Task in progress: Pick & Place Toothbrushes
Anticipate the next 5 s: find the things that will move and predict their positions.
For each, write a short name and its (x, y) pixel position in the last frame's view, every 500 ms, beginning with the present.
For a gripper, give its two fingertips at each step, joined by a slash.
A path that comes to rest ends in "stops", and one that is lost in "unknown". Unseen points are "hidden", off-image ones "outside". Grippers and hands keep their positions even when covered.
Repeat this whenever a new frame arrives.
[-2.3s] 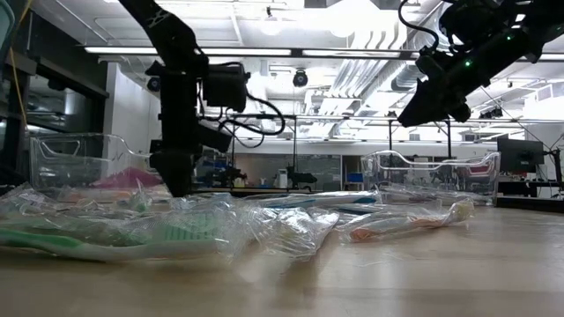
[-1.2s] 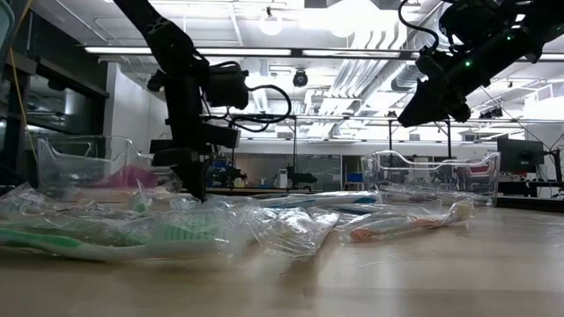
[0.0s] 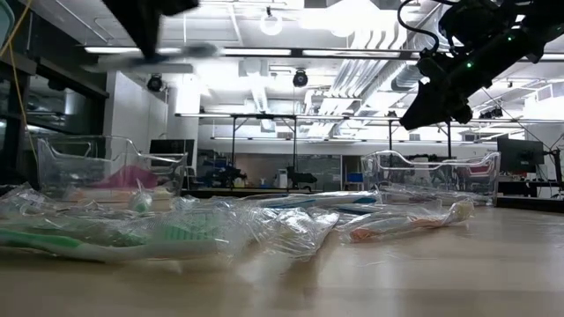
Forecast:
robot's left gripper: (152, 58)/(152, 58) outside outside outside outside outside outside (144, 64)/(129, 70) (224, 84)/(215, 90) (200, 153)/(202, 157) (199, 160)/(202, 165)

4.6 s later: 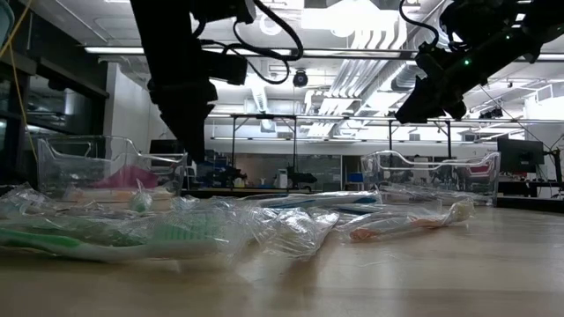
wrapped white toothbrush: (185, 205) (185, 205) (185, 205) (185, 205) (185, 205) (185, 205) (187, 192) (189, 170) (142, 96) (39, 40) hidden
robot's left gripper: (200, 156)/(202, 161) (196, 166)/(199, 172) (195, 175)/(198, 182) (207, 182)/(190, 188) (206, 190)/(185, 193) (195, 206)/(173, 209) (180, 215)/(174, 216) (178, 181)/(176, 181) (130, 113)/(128, 113) (35, 55)/(29, 54) outside

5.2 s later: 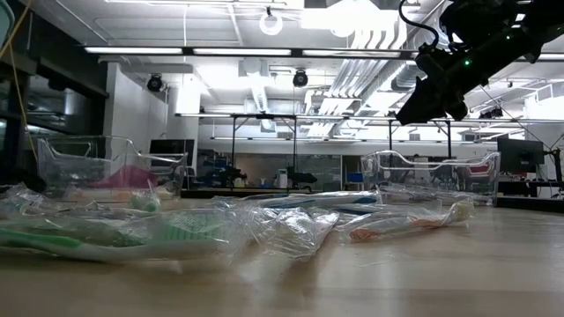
robot's left gripper: outside outside outside outside outside outside (118, 68)/(95, 73) (137, 130)/(116, 134) (164, 164)/(140, 168) (161, 181)/(136, 185) (162, 184)/(136, 188)
robot's right gripper: (397, 119)/(401, 122) (397, 119)/(401, 123) (397, 119)/(401, 123) (397, 119)/(401, 123) (397, 119)/(401, 123) (394, 129)/(398, 133) (389, 123)/(391, 128) (392, 107)/(389, 112) stops

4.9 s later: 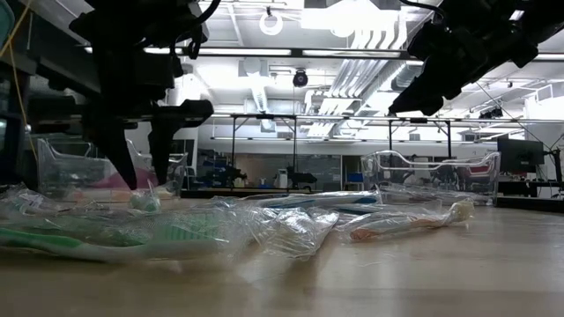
wrapped green toothbrush: (144, 203) (141, 204) (162, 198) (227, 114) (267, 64) (282, 49) (283, 41) (280, 35) (280, 23) (282, 22) (297, 21)
robot's left gripper: (163, 182)/(138, 187) (151, 215)/(125, 219) (152, 210)/(148, 211) (226, 130)/(225, 130) (295, 59)/(294, 60) (294, 48)/(294, 49) (283, 25)/(283, 25) (285, 28)/(285, 28) (285, 15)/(285, 15) (287, 3)/(287, 3) (307, 7)/(307, 7)
robot's right gripper: (393, 104)/(390, 110) (393, 104)/(390, 110) (393, 104)/(390, 110) (391, 101)/(388, 107) (383, 86)/(379, 92) (369, 66)/(366, 72) (326, 63)/(324, 66) (306, 69)/(308, 70) (299, 50)/(300, 53) (295, 45)/(293, 51) (293, 54)/(291, 60)

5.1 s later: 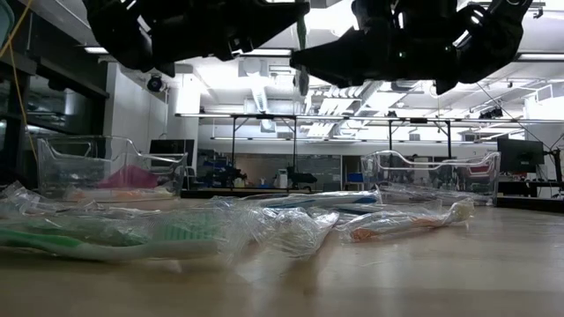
wrapped green toothbrush: (300, 21) (301, 33) (323, 47) (388, 57) (464, 66) (509, 72) hidden hidden hidden hidden hidden
robot's left gripper: (307, 8)/(307, 8) (308, 16)/(307, 18) (295, 35)/(294, 47) (277, 42)/(273, 55) (277, 41)/(273, 54) (277, 42)/(273, 56) (277, 42)/(273, 56) (277, 43)/(273, 56) (277, 44)/(272, 58) (276, 50)/(270, 64) (269, 70)/(262, 84)
robot's right gripper: (293, 57)/(291, 62) (293, 67)/(293, 67) (314, 83)/(315, 83) (393, 59)/(394, 61) (521, 23)/(521, 25) outside outside outside outside outside outside

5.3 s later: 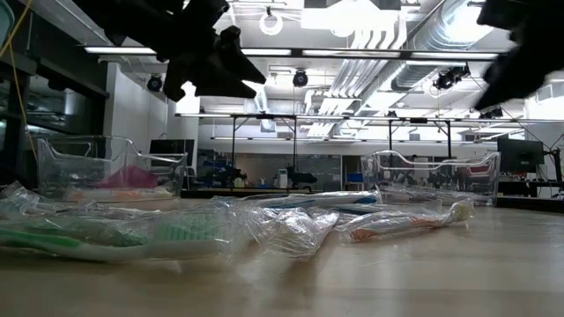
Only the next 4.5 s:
wrapped blue and white toothbrush: (304, 201) (304, 201) (304, 201) (302, 201) (293, 201) (294, 202) (281, 197) (269, 145) (271, 77) (269, 26)
robot's left gripper: (264, 82)/(255, 94) (237, 89)/(224, 98) (204, 70)/(191, 78) (198, 70)/(185, 77) (198, 70)/(185, 77) (198, 70)/(185, 78) (198, 70)/(185, 78) (198, 70)/(185, 78) (208, 63)/(197, 71) (225, 56)/(216, 65)
robot's right gripper: (486, 99)/(477, 108) (392, 135)/(388, 135) (357, 163)/(354, 158) (356, 191)/(347, 182) (353, 206)/(343, 197) (357, 208)/(346, 201) (343, 192)/(340, 191) (325, 131)/(325, 131) (320, 74)/(320, 74) (315, 36)/(315, 36)

